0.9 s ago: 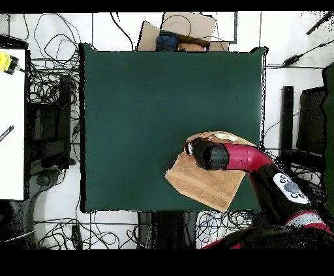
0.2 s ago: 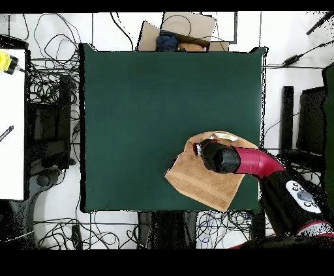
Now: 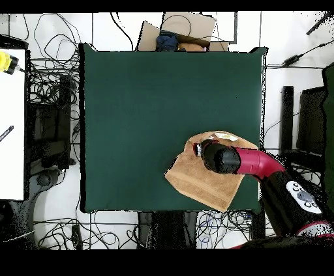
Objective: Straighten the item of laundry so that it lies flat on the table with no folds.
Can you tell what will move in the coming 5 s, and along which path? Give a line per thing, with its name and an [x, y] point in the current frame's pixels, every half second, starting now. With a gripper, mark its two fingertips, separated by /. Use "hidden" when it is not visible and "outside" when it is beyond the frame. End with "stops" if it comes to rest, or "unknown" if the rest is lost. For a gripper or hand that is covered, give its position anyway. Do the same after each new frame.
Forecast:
tan towel: [210, 168] [210, 168] [210, 168] [207, 167] [202, 164] [198, 160] [196, 158] stops
robot gripper: [199, 149]/[202, 140] [200, 146]/[201, 143] [200, 146]/[201, 143] [194, 144]/[195, 141] [180, 139]/[181, 137] [171, 133]/[172, 131] [167, 131]/[169, 125] [166, 126]/[168, 117] [165, 116]/[167, 106] [159, 107]/[161, 96] [157, 107]/[159, 97]

